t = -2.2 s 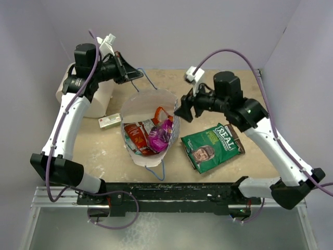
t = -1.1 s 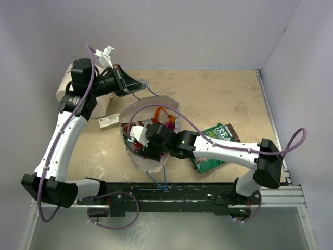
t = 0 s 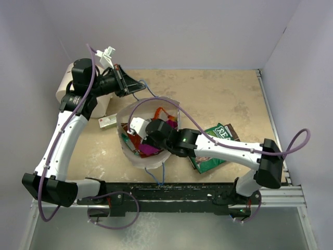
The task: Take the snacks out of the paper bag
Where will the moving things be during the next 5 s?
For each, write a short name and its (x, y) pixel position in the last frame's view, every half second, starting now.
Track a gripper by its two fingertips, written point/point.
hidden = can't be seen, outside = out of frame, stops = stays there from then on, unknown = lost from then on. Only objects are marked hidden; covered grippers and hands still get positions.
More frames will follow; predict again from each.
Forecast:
purple snack packet: (157, 139) (150, 126) (195, 104) (235, 111) (214, 131) (206, 133) (210, 144) stops
robot's right gripper: (150, 137)/(151, 136) (152, 119)/(152, 119) (198, 98)/(198, 98) (239, 103)/(239, 103) (212, 123)/(213, 123) (202, 120)/(202, 120) (212, 134)/(212, 134) (209, 134)/(209, 134) (198, 124)/(211, 131) (193, 107)/(210, 103) (146, 128)/(153, 111)

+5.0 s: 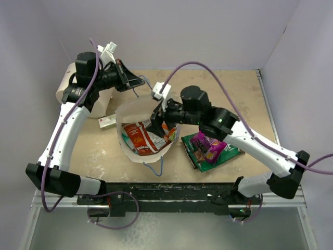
paper bag with blue handles: (148, 129) (149, 133) (149, 135) (150, 136) (149, 134) (148, 131) (148, 129) (147, 127) (147, 128) (147, 125) (147, 124)
orange snack packet: (164, 121) (165, 121) (165, 121) (164, 121) (163, 120) (158, 117) (154, 116) (149, 115) (150, 117) (195, 91) (227, 104)
small light green packet: (172, 135) (173, 137) hidden hidden hidden hidden hidden hidden hidden (167, 123) (167, 123)
robot's right gripper: (146, 127)/(153, 111) (148, 137)/(153, 127) (143, 140)/(151, 130) (154, 135)/(163, 127) (163, 128)/(169, 121) (160, 129)/(167, 117) (158, 118)/(159, 117) (156, 115)/(156, 115) (159, 120)/(159, 120) (197, 101)/(197, 101) (235, 104)/(235, 104)

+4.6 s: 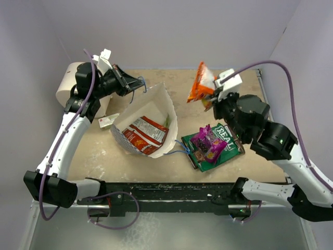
paper bag with blue handles: (147, 124) (147, 124) (147, 124) (147, 125) (148, 126) (148, 127) (150, 129) (150, 134) (149, 134) (149, 133) (149, 131)
orange snack packet: (204, 86) (229, 108) (228, 129) (225, 136) (224, 141) (225, 143) (225, 140) stops
robot's left gripper: (144, 82)/(144, 82) (143, 82)/(143, 82) (143, 82)/(143, 82) (144, 83)/(144, 83) (143, 84)/(143, 84) (144, 83)/(144, 83) (146, 93)/(146, 93) (145, 90)/(145, 90) (145, 87)/(145, 87) (146, 88)/(146, 88) (143, 86)/(143, 86)
robot's right gripper: (210, 94)/(210, 94) (238, 116)/(238, 116) (231, 135)/(231, 135) (226, 140)/(227, 140) (221, 147)/(225, 148) (220, 134)/(230, 136) (177, 119)/(185, 111) (148, 144)/(154, 128) (149, 138)/(160, 122) (146, 141)/(152, 130) (147, 127)/(147, 127)

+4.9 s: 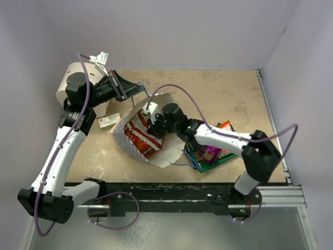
red chip bag: (144, 133) (161, 125) (181, 109) (204, 107) (213, 114) (210, 126) (212, 129) (216, 132) (218, 130) (227, 124) (234, 123)
robot's left gripper: (144, 87)/(144, 87) (138, 85)/(138, 85) (136, 87)/(136, 87) (136, 86)/(136, 86) (137, 85)/(137, 85) (138, 86)/(138, 86) (138, 86)/(138, 86) (138, 86)/(138, 86) (138, 87)/(138, 87) (140, 88)/(140, 88) (142, 89)/(142, 89)
robot's right gripper: (147, 132)/(147, 132) (158, 124)/(158, 124) (190, 96)/(190, 96) (222, 93)/(222, 93) (220, 109)/(220, 109) (217, 121)/(217, 121) (218, 133)/(218, 134) (214, 142)/(216, 144) (215, 138)/(225, 146) (220, 135)/(234, 143) (218, 115)/(235, 121)

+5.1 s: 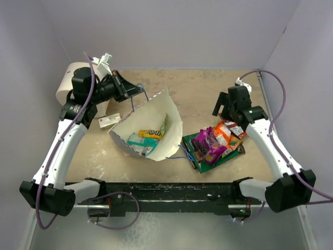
paper bag with blue handles: (149, 128) (151, 134) (151, 134) (154, 143) (151, 148) (151, 149) (151, 148) (149, 143) (149, 142) stops
red chip bag: (236, 123) (243, 120) stops
teal snack packet: (142, 144) (143, 145) (143, 145) (146, 148) (140, 149) (140, 152) (142, 153) (142, 152) (159, 151) (204, 120) (224, 113)
yellow M&M's packet: (150, 134) (151, 134) (151, 134) (154, 136) (155, 141) (154, 141) (153, 139) (151, 136) stops
small light green packet: (164, 125) (165, 126) (165, 126) (168, 128) (170, 139) (170, 139) (169, 137) (168, 132) stops
robot's left gripper: (143, 89)/(143, 89) (144, 97)/(144, 97) (161, 98)/(161, 98) (171, 104)/(171, 104) (160, 109)/(160, 109) (163, 111)/(163, 111) (163, 112)/(163, 112) (160, 107)/(160, 107) (154, 103)/(154, 103) (144, 104)/(144, 104) (144, 106)/(144, 106)
robot's right gripper: (215, 112)/(233, 117) (178, 117)/(190, 106) (168, 149)/(168, 144) (142, 171)/(141, 167) (136, 170)/(136, 158) (152, 171)/(151, 157) (143, 161)/(141, 151) (143, 151)/(143, 151) (168, 147)/(168, 147) (212, 114)/(212, 114) (224, 100)/(224, 100)

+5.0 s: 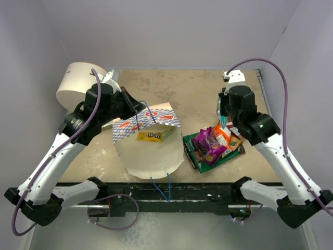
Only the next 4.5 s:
teal snack packet: (224, 113) (222, 119) (221, 125) (222, 129) (224, 132) stops
robot's left gripper: (145, 106)/(145, 106) (149, 106)/(149, 106) (154, 105)/(154, 105) stops
robot's right gripper: (224, 100)/(224, 100) (223, 105)/(223, 105) (223, 117)/(223, 117) (232, 133)/(232, 133) (235, 141)/(237, 143) (234, 135)/(246, 144) (226, 119)/(244, 125) (181, 118)/(196, 112) (151, 170)/(158, 149) (147, 164)/(149, 150)

